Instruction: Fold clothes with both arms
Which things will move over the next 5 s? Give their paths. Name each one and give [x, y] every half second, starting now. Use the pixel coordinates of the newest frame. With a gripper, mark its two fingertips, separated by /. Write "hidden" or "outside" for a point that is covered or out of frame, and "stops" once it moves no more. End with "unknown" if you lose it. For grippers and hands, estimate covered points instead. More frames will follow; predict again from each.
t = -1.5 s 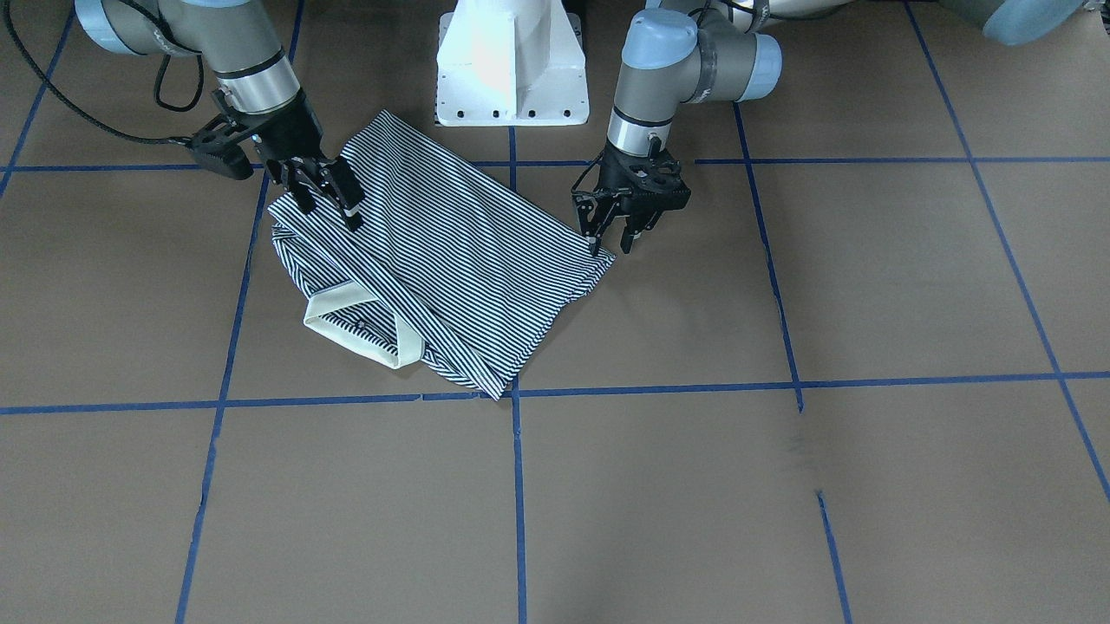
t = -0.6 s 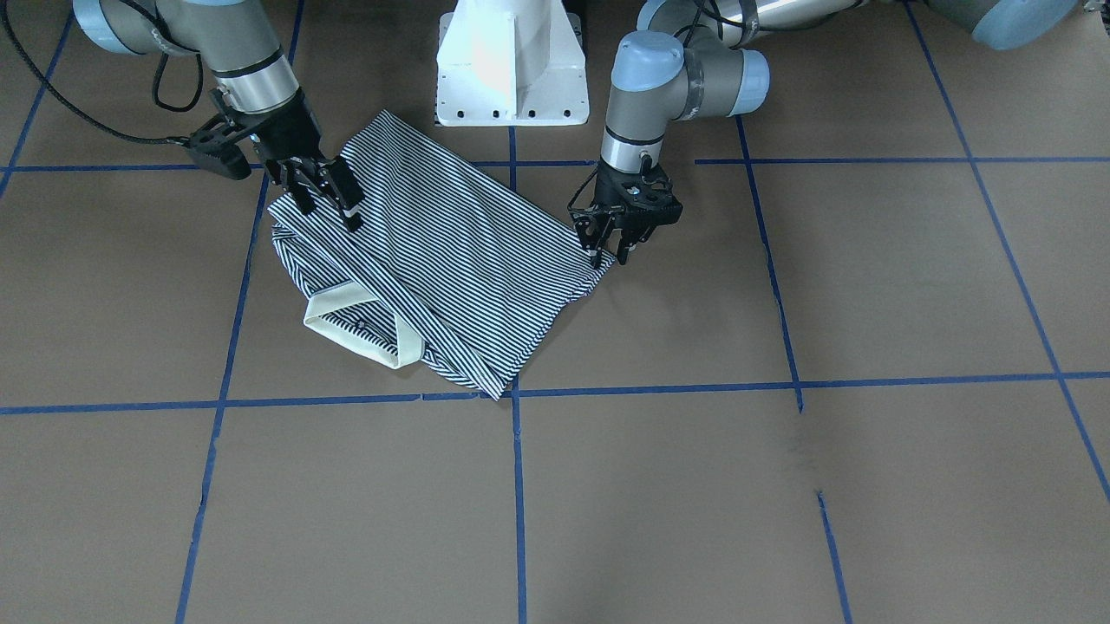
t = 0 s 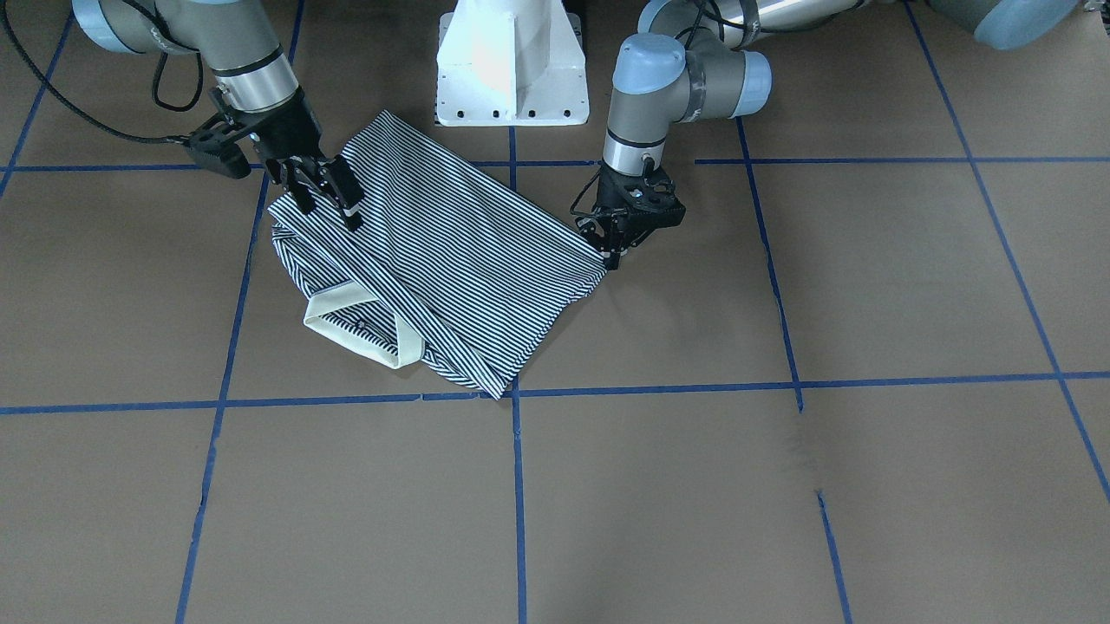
striped shirt with white collar: [434, 258] [480, 296] [526, 335] [572, 373] stops
robot's left gripper: [612, 272]/[605, 273] [629, 287]/[628, 288] [677, 378]/[676, 378] [706, 517]/[703, 518] [724, 485]/[697, 487] [729, 429]/[703, 428] stops
robot's right gripper: [356, 229]/[314, 214] [363, 228]/[320, 213] [364, 226]/[321, 213] [365, 224]/[322, 211] [411, 229]/[364, 219] [496, 217]/[438, 213] [529, 227]/[471, 229] [531, 228]/[475, 232] [523, 231]/[467, 235] [480, 231]/[423, 236] [444, 215]/[386, 223]

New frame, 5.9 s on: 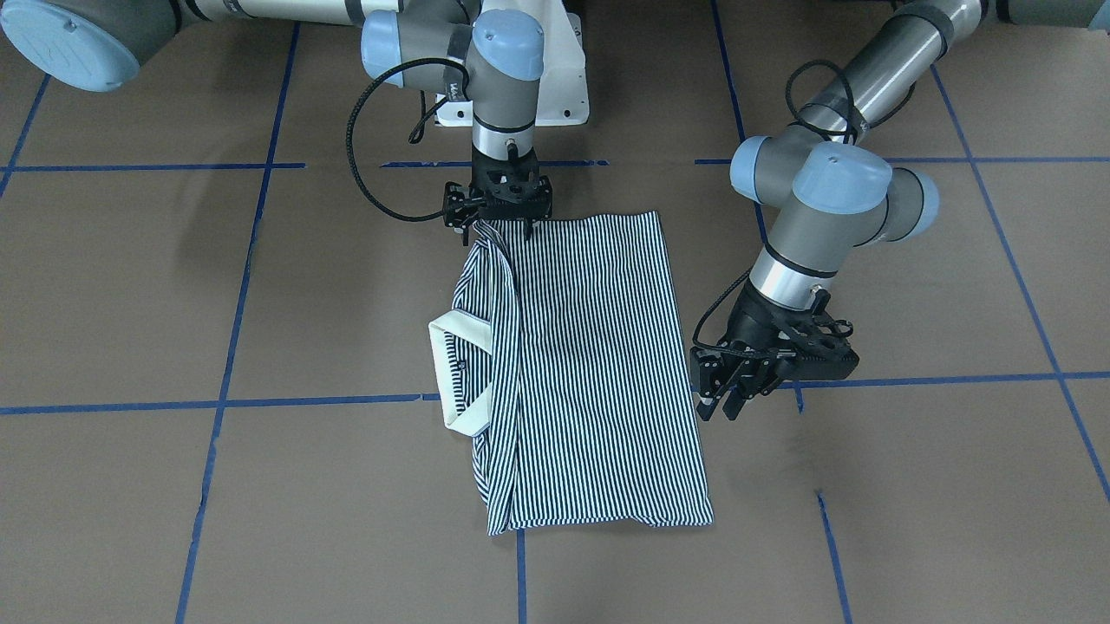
robot's right gripper: [525, 237]/[468, 243] [510, 244]/[455, 248] [485, 252]/[429, 258] [435, 249]/[377, 256] [472, 261]/[411, 268] [521, 297]/[461, 303] [515, 309]/[456, 314] [494, 321]/[435, 327] [459, 331]/[398, 338] [485, 319]/[423, 323] [519, 280]/[467, 271]

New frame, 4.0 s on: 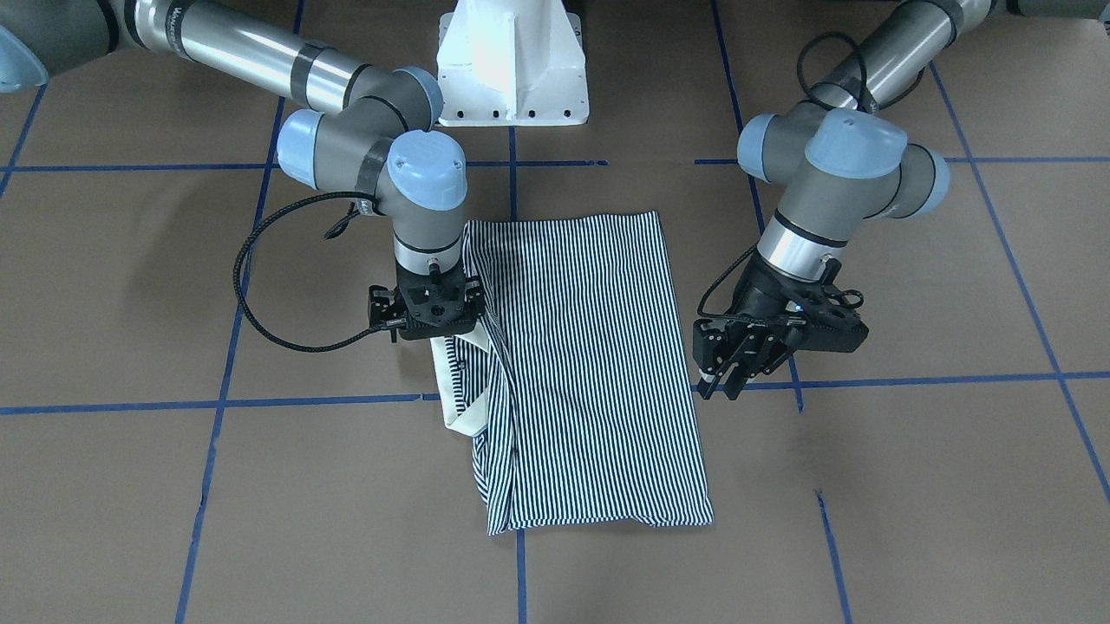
robot's left gripper: [726, 401]/[701, 400] [725, 400]/[700, 399] [725, 400]/[701, 399] [724, 400]/[700, 399] [724, 400]/[700, 399] [725, 400]/[701, 399] [727, 401]/[703, 400] [729, 397]/[705, 396] [695, 304]/[673, 305] [665, 223]/[644, 226] [649, 206]/[629, 210]
robot's right gripper: [459, 331]/[398, 338] [485, 318]/[423, 322] [519, 280]/[467, 271] [513, 276]/[476, 266] [509, 268]/[470, 256] [504, 255]/[469, 243] [490, 250]/[487, 249] [492, 245]/[489, 244] [477, 233]/[475, 232] stops

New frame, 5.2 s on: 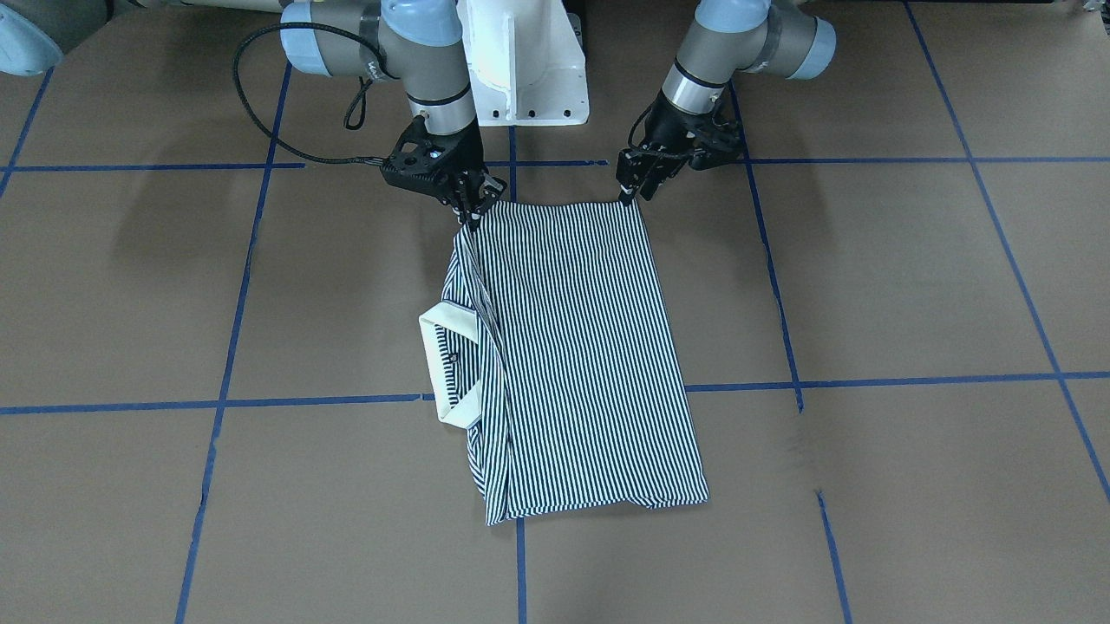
striped shirt with white collar: [562, 362] [561, 361] [560, 359] [542, 320] [523, 281] [528, 307] [533, 333] [537, 358] [527, 371] stops
robot's left gripper: [642, 204]/[622, 208] [635, 205]/[616, 210] [628, 208]/[624, 209] [618, 191]/[617, 191] [611, 146]/[611, 146] [642, 261]/[642, 262] [645, 356]/[644, 356] [677, 438]/[664, 440] [658, 416]/[633, 419] [592, 387]/[592, 387] [575, 400]/[575, 400]
robot's right gripper: [475, 228]/[472, 228] [475, 228]/[472, 227] [471, 228]/[468, 227] [465, 216]/[462, 216] [441, 160]/[438, 159] [444, 250]/[441, 249] [461, 366]/[458, 365] [452, 449]/[432, 439] [468, 454]/[411, 428] [445, 416]/[386, 393] [436, 412]/[377, 390]

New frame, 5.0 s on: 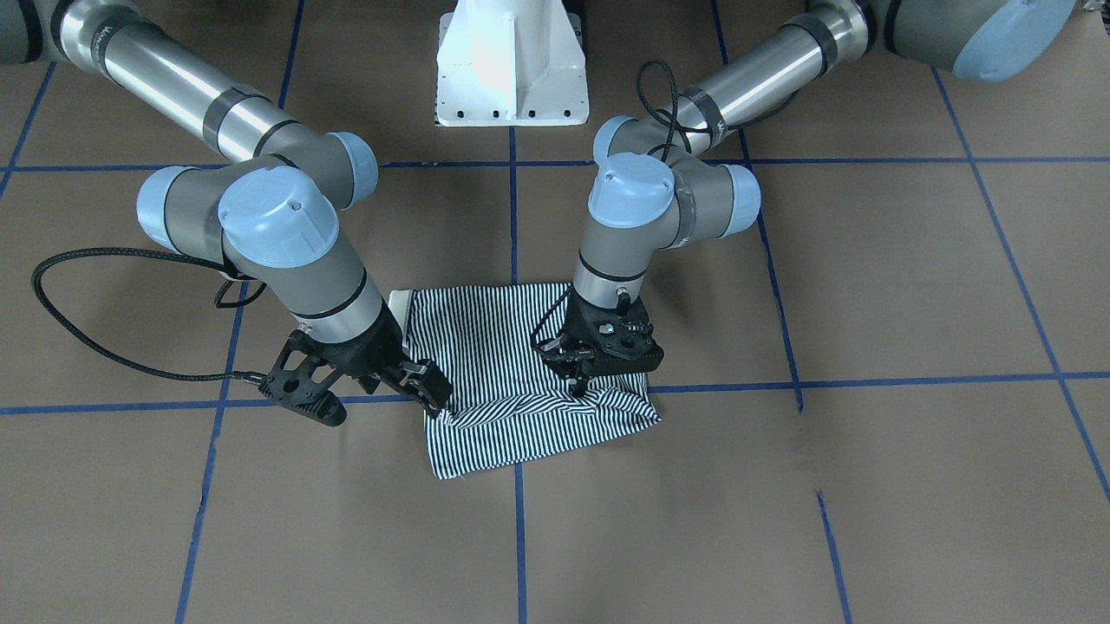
robot's left gripper: [574, 398]/[574, 398] [593, 446]/[592, 446] [611, 484]/[611, 484] [801, 485]/[800, 485] [1089, 468]/[1085, 467] outside outside outside outside outside outside
robot's right gripper: [436, 412]/[378, 390] [422, 403]/[365, 382] [398, 397]/[340, 376] [248, 423]/[184, 409] outside outside outside stops

